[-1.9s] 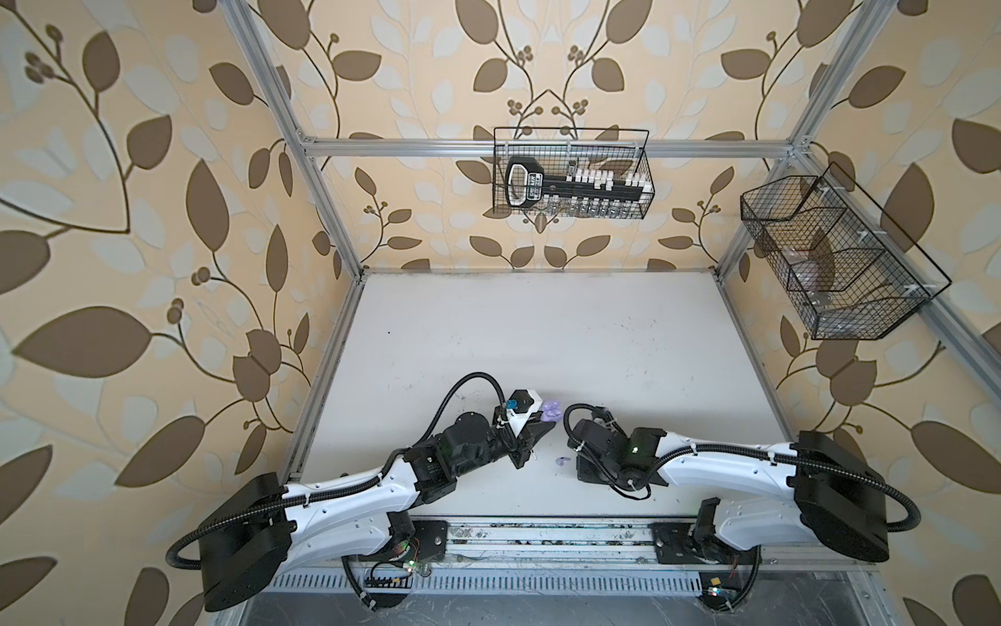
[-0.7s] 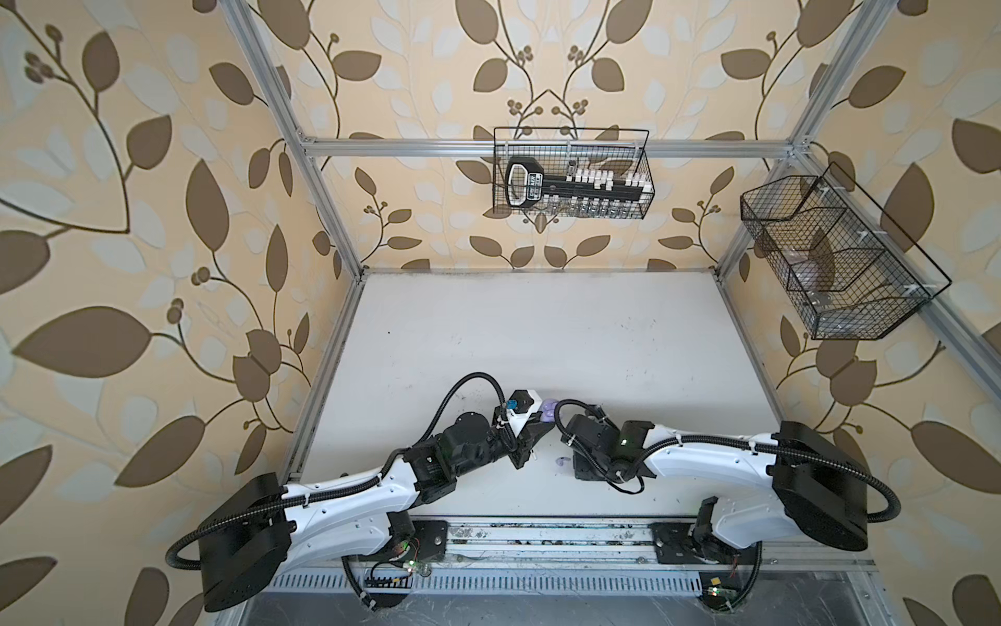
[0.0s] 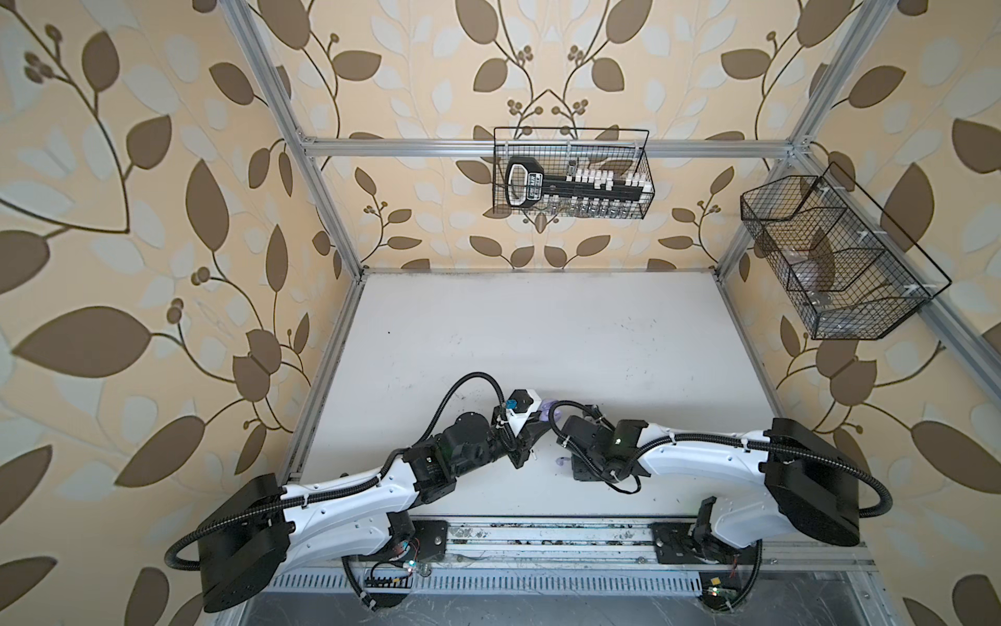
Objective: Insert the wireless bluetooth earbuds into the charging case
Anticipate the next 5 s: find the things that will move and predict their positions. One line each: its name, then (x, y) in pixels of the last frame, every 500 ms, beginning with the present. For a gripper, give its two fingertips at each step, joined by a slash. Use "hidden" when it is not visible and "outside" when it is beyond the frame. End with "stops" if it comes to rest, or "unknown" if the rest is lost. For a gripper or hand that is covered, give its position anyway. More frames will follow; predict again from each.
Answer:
purple earbud: hidden hidden hidden hidden hidden hidden (593, 407) (583, 405) (569, 404) (562, 404) (558, 405)
right gripper: (583, 471)/(590, 466) (583, 471)/(588, 468) (583, 471)/(588, 468) (583, 467)/(588, 464) (582, 455)/(586, 452) (582, 438)/(587, 434) (588, 419)/(592, 413) (583, 408)/(585, 401) (570, 407)/(571, 401) (564, 407)/(565, 401) (559, 407)/(561, 401)

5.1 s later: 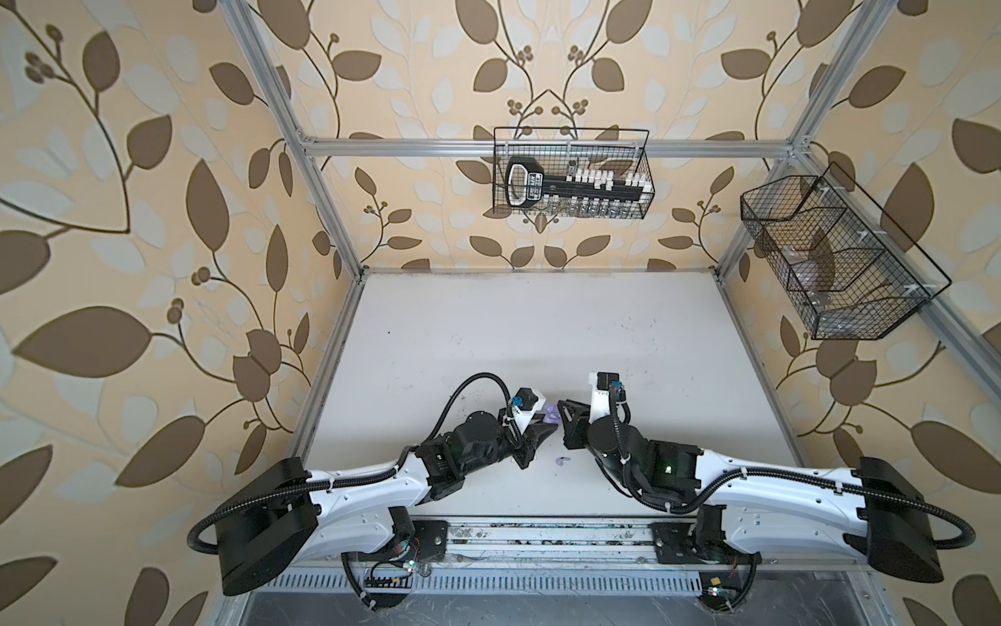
purple charging case: (551, 416) (551, 415) (549, 413) (548, 414) (547, 416) (549, 413) (549, 412) (543, 407) (534, 397) (525, 390) (524, 388)
purple earbud: (557, 405) (555, 405) (554, 408) (552, 411) (549, 413) (549, 412) (549, 410) (543, 405) (534, 395) (525, 390) (524, 388)
left gripper: (557, 426)/(546, 416) (557, 426)/(546, 415) (555, 424)/(544, 415) (554, 425)/(543, 416) (554, 427)/(543, 416) (555, 424)/(544, 415) (555, 423)/(543, 413) (549, 416)/(538, 408) (542, 406)/(529, 400) (532, 400)/(520, 395) (532, 399)/(519, 393)
right gripper: (558, 407)/(560, 401) (557, 407)/(558, 402) (555, 410)/(557, 404) (553, 412)/(555, 406) (552, 415)/(552, 408) (555, 416)/(557, 407) (570, 412)/(571, 404) (565, 427)/(569, 418) (557, 438)/(565, 428) (551, 447)/(560, 438) (549, 456)/(558, 447)

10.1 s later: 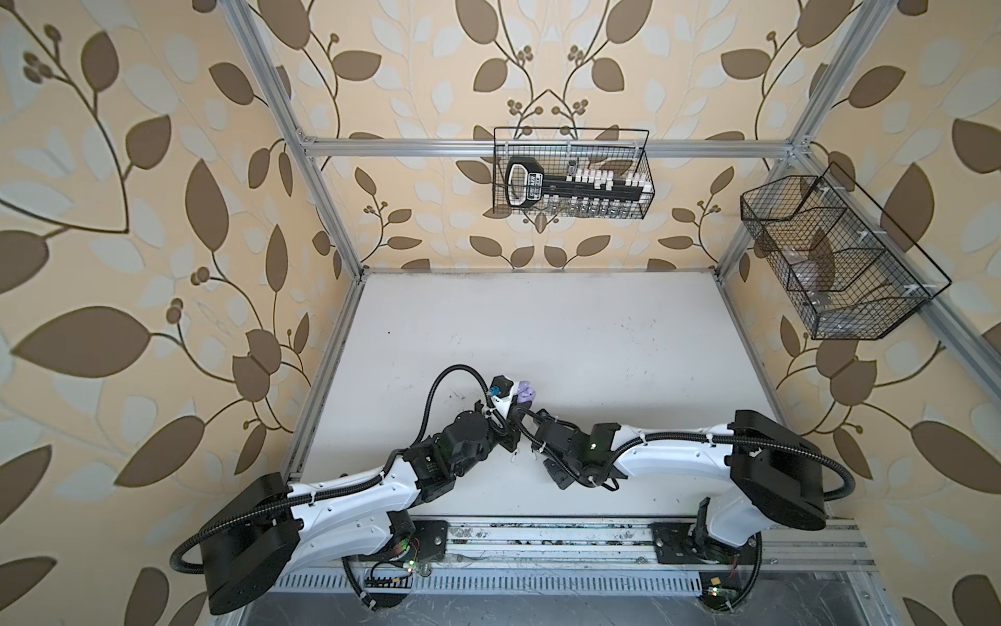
purple charging case: (526, 393) (526, 394) (529, 396) (537, 403) (545, 411) (551, 413) stops
purple earbud: (524, 393) (525, 394) (529, 396) (537, 401) (545, 409) (551, 412) (557, 415) (557, 415) (555, 415) hidden hidden
left gripper: (532, 402)/(521, 398) (533, 403)/(521, 398) (536, 406)/(524, 401) (543, 412)/(532, 405) (552, 420)/(541, 412) (557, 424)/(546, 415) stops
right gripper: (560, 463)/(565, 459) (558, 456)/(563, 452) (560, 444)/(565, 439) (569, 424)/(572, 419) (571, 411)/(574, 406) (565, 406)/(568, 402) (558, 402)/(561, 398) (554, 403)/(558, 397) (551, 407)/(554, 402) stops

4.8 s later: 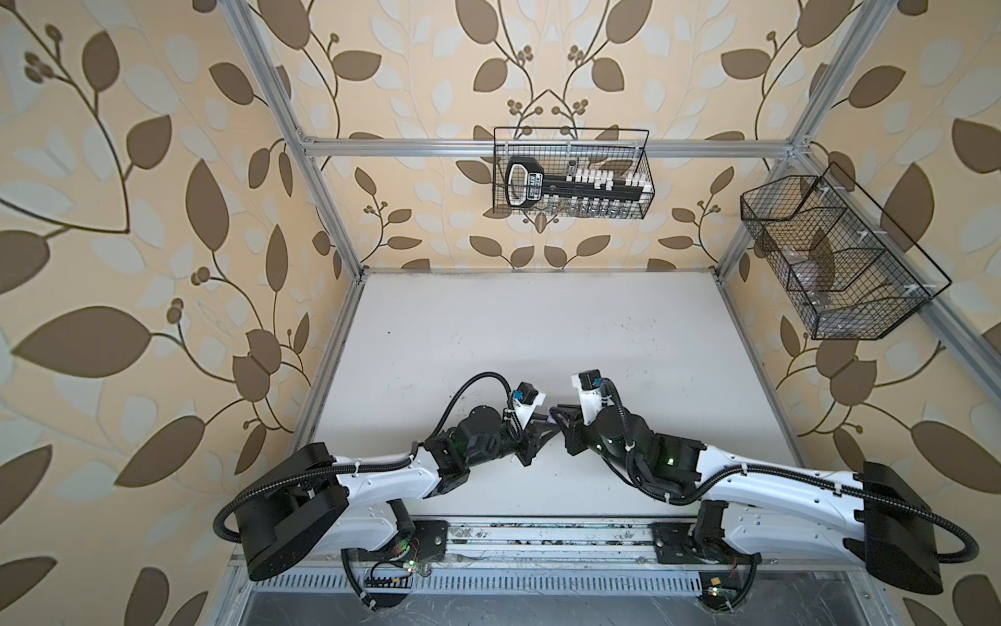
purple earbud: (552, 413) (552, 415) (554, 416) (560, 420) (566, 424) stops
right gripper: (549, 412)/(554, 407) (549, 413)/(554, 407) (549, 415)/(554, 407) (556, 414)/(561, 406) (564, 414)/(568, 406) (572, 414)/(575, 406) (585, 427)/(591, 418) (577, 423)/(585, 414) (576, 427)/(583, 417) (578, 441)/(586, 431) (581, 429)/(588, 420)

